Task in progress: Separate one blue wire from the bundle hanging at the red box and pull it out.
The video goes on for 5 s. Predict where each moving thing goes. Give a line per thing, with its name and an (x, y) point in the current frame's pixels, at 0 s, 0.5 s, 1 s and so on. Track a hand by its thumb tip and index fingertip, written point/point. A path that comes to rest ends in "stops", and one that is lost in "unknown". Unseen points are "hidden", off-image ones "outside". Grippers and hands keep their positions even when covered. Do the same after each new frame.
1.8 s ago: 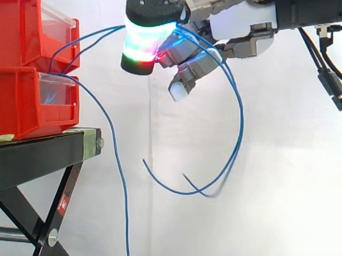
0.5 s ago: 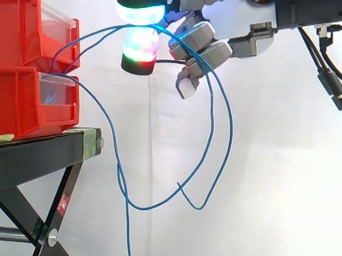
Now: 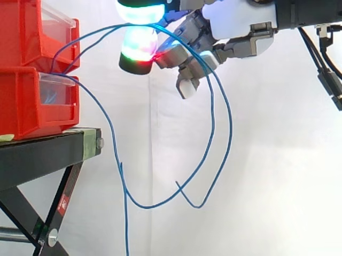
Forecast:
blue wire with curved end: (211, 91) (210, 90) (234, 81) (245, 71) (253, 58) (256, 43) (254, 29) (253, 24) (253, 25) (244, 65) (240, 59)
blue wire with hooked end: (204, 61) (205, 60) (221, 55) (218, 59) (213, 63) (212, 63) (210, 62) (203, 63) (193, 66) (184, 69) (178, 71)
five-fingered robot hand: (141, 18)/(142, 31) (141, 17)/(139, 30) (141, 16)/(139, 30) (141, 15)/(139, 30) (141, 15)/(139, 29) (141, 14)/(139, 29) (141, 14)/(139, 29) (141, 17)/(140, 30) (143, 20)/(141, 30) (145, 25)/(141, 30) (148, 31)/(141, 31)

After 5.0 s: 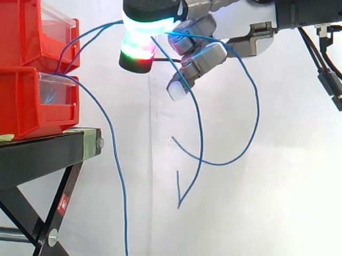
blue wire with curved end: (240, 59) (228, 71) (216, 84) (216, 87) (233, 75) (226, 76) (227, 76) (228, 75) (227, 77) (223, 81) (228, 78)
blue wire with hooked end: (178, 71) (184, 71) (190, 71) (194, 70) (195, 69) (195, 69) (195, 69) (196, 69) (193, 71) (184, 78) (159, 124)
five-fingered robot hand: (148, 31)/(141, 31) (147, 29)/(139, 31) (145, 27)/(138, 32) (145, 26)/(137, 32) (144, 25)/(137, 32) (144, 24)/(137, 32) (142, 19)/(138, 31) (141, 15)/(138, 29) (141, 17)/(139, 29) (145, 27)/(140, 30) (148, 36)/(138, 31)

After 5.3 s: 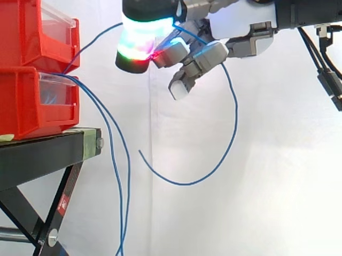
blue wire with curved end: (228, 77) (234, 75) (235, 74) (232, 74) (227, 73) (213, 92) (220, 101) (244, 137) (263, 132) (270, 129) (262, 121)
blue wire with hooked end: (129, 174) (142, 172) (143, 172) (140, 172) (136, 173) stops
five-fingered robot hand: (148, 32)/(138, 31) (139, 5)/(138, 28) (139, 10)/(139, 27) (141, 15)/(141, 27) (140, 16)/(140, 26) (145, 30)/(145, 38) (156, 42)/(154, 49) (185, 92)/(183, 98) (216, 101)/(213, 108) (230, 104)/(228, 110) (225, 96)/(222, 102)

